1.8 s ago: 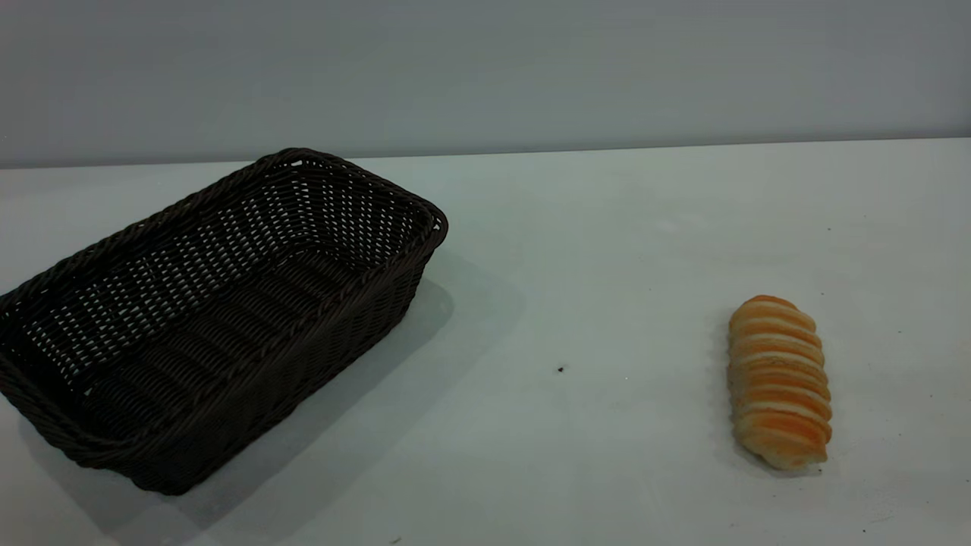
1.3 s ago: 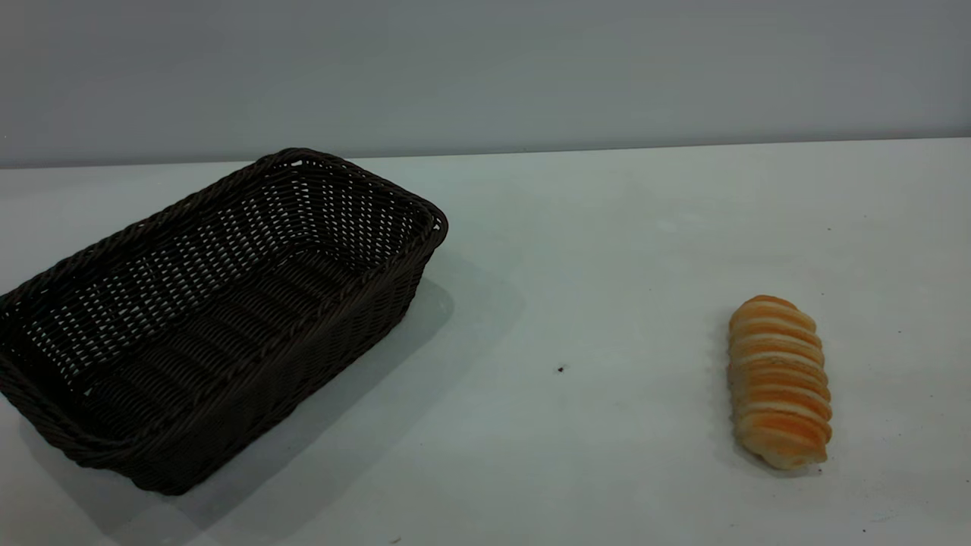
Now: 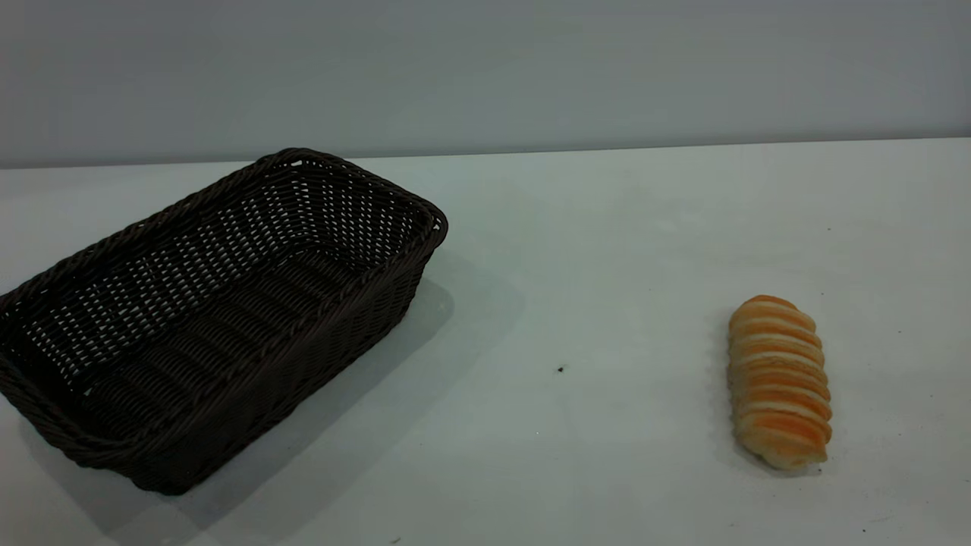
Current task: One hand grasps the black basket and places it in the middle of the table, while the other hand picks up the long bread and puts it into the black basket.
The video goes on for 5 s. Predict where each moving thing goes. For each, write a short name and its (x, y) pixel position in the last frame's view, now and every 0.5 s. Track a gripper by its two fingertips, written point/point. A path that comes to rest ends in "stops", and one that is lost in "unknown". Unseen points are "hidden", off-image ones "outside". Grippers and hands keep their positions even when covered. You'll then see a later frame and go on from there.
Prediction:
black wicker basket: (214, 320) (214, 320) (214, 320) (214, 320) (214, 320) (218, 318) (246, 314) (341, 314) (430, 328) (431, 349) (431, 350)
robot's left gripper: outside outside outside outside outside/(9, 363) outside/(67, 378) (46, 423)/(89, 405) (154, 333)/(174, 327) (233, 344)/(250, 341) (206, 348)/(264, 347) (163, 216)/(234, 220)
robot's right gripper: outside outside outside outside outside outside outside outside outside outside (907, 187)/(964, 183)

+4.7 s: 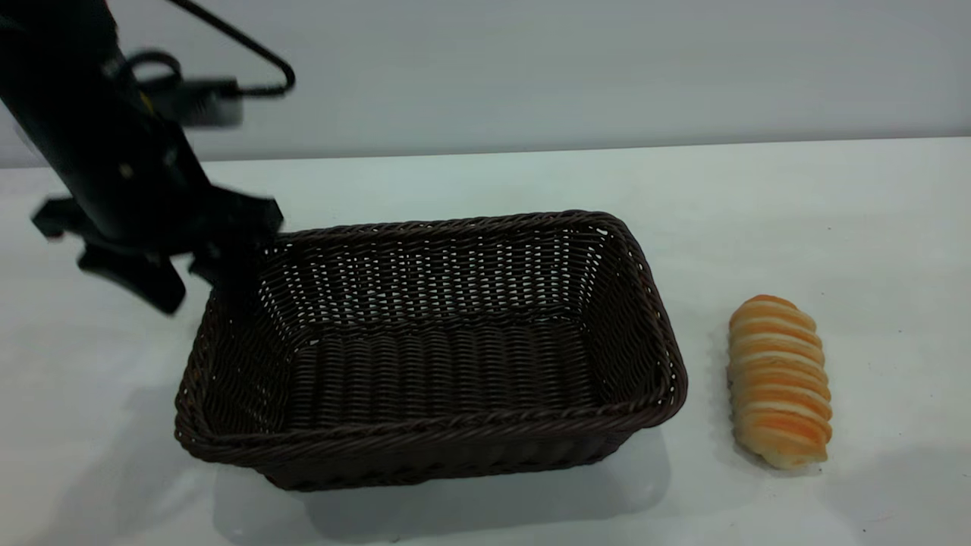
long ridged bread: (780, 382) (780, 382) (780, 382) (784, 386) (788, 389) (792, 305) (716, 180) (596, 201) (576, 269) (556, 336) (554, 344)
robot's left gripper: (182, 303)/(257, 307) (142, 144)/(215, 145) (91, 78)/(172, 72) (67, 74)/(152, 65) (58, 55)/(144, 45) (56, 55)/(143, 44) (57, 55)/(143, 44) (57, 55)/(143, 44) (32, 1)/outside outside outside
robot's right gripper: outside (848, 227)/(901, 225) (770, 309)/(816, 309) (775, 399)/(820, 399) (790, 417)/(803, 417) (810, 324)/(814, 324) (746, 181)/(750, 181) (581, 213)/(584, 213) (559, 248)/(586, 243) (600, 138)/(631, 125) outside

